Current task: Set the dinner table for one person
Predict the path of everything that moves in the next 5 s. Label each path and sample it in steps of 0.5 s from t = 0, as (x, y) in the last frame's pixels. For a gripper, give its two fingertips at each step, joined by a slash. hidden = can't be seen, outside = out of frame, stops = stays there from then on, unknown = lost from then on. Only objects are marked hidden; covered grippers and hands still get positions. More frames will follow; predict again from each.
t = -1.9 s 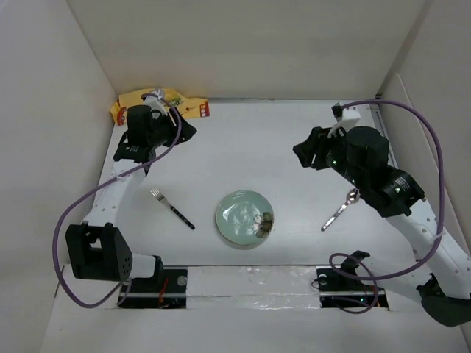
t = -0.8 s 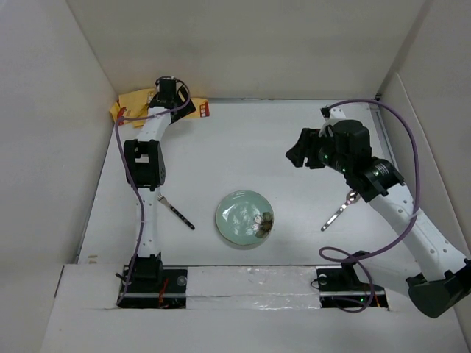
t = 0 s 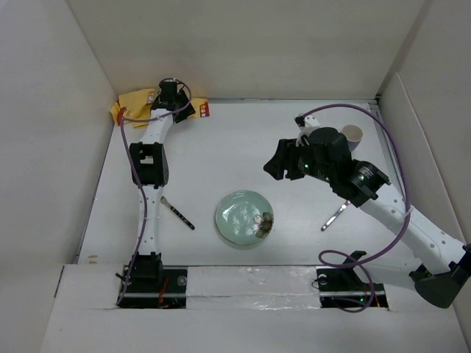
yellow car-print placemat: (158, 107) (158, 107) (158, 107) (158, 107) (167, 113) (200, 135) (208, 150) (197, 160) (206, 154) (254, 146) (256, 147)
robot's left gripper: (187, 118)/(195, 113) (194, 121)/(195, 120) (139, 110)/(160, 100) (132, 127)/(138, 124) (141, 127)/(143, 126) (201, 133)/(203, 132) (190, 102)/(192, 101) (177, 115)/(178, 114) (176, 107)/(177, 106) (187, 112)/(204, 102) (231, 155)/(234, 156)
robot's right gripper: (264, 166)/(278, 164) (263, 158)/(276, 155) (261, 160)/(274, 157) (257, 159)/(270, 155) (264, 149)/(277, 145) (275, 155)/(275, 155) (258, 155)/(275, 156) (237, 164)/(252, 164) (243, 169)/(243, 169) (292, 155)/(305, 158) (308, 164)/(311, 165)

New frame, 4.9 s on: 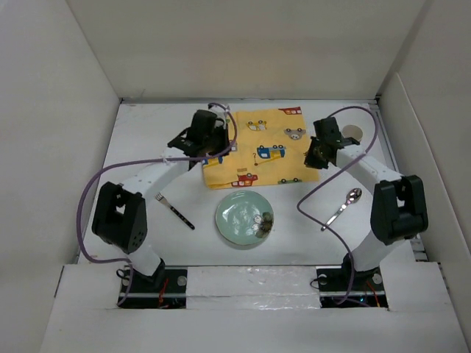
yellow car-print placemat: (256, 147) (256, 147) (256, 147) (256, 147) (252, 148) (243, 149) (234, 151) stops
green plate: (244, 217) (244, 217) (244, 217) (244, 217) (244, 217) (244, 217) (244, 217) (240, 218) (231, 188) (227, 137) (230, 145)
robot's left gripper: (228, 147)/(230, 147) (231, 173)/(240, 176) (233, 177)/(240, 179) (236, 178)/(237, 179) (200, 160)/(201, 160) (177, 183)/(179, 182) (158, 178)/(159, 176) (160, 170)/(166, 167) (175, 158)/(177, 157) (173, 160)/(175, 159) (168, 176)/(176, 172)
robot's right gripper: (308, 165)/(308, 165) (310, 175)/(317, 178) (310, 174)/(317, 177) (309, 174)/(316, 177) (304, 175)/(311, 177) (290, 181)/(297, 182) (267, 206)/(280, 206) (263, 216)/(272, 217) (262, 201)/(262, 201) (249, 139)/(249, 139) (246, 146)/(253, 153)

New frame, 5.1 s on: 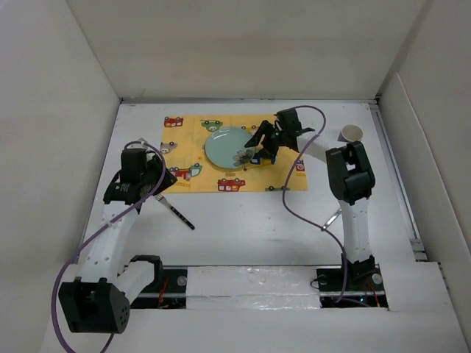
black-handled fork: (173, 209) (173, 209) (173, 209) (173, 205) (184, 160) (191, 154) stops
metal spoon: (341, 209) (341, 209) (341, 209) (341, 209) (341, 209) (341, 209) (341, 209) (340, 207) (328, 184) (286, 155) (267, 156)
robot's left gripper: (168, 182)/(175, 178) (168, 214)/(179, 205) (169, 216)/(180, 208) (173, 210)/(176, 208) (183, 158)/(187, 157) (191, 153)/(194, 153) (189, 157)/(196, 156) (183, 132)/(197, 129) (190, 151)/(203, 149) (189, 164)/(198, 162) (181, 172)/(190, 170)
robot's right gripper: (246, 146)/(255, 154) (262, 131)/(274, 137) (260, 161)/(273, 164) (262, 161)/(275, 163) (279, 174)/(279, 174) (298, 192)/(310, 195) (325, 203)/(339, 216) (337, 212)/(347, 222) (337, 204)/(337, 205) (285, 159)/(286, 160) (266, 161)/(267, 161)

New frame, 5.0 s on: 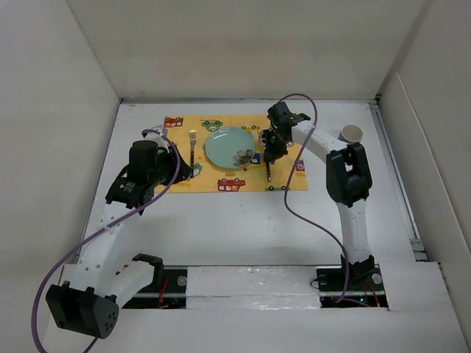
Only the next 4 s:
purple mug: (350, 139) (350, 139) (350, 139) (350, 139) (335, 133) (303, 107) (286, 117) stops
robot's left gripper: (181, 171)/(190, 169) (181, 174)/(190, 171) (182, 173)/(190, 170) (191, 168)/(194, 167) (190, 168)/(195, 168) (188, 164)/(195, 163) (185, 163)/(193, 162) (187, 163)/(195, 161) (178, 123)/(194, 120)
robot's right gripper: (267, 161)/(267, 161) (267, 161)/(269, 161) (283, 143)/(283, 143) (366, 135)/(377, 144) (358, 142)/(358, 142) (316, 105)/(316, 105) (300, 117)/(300, 117) (293, 112)/(301, 115) (320, 79)/(340, 92)

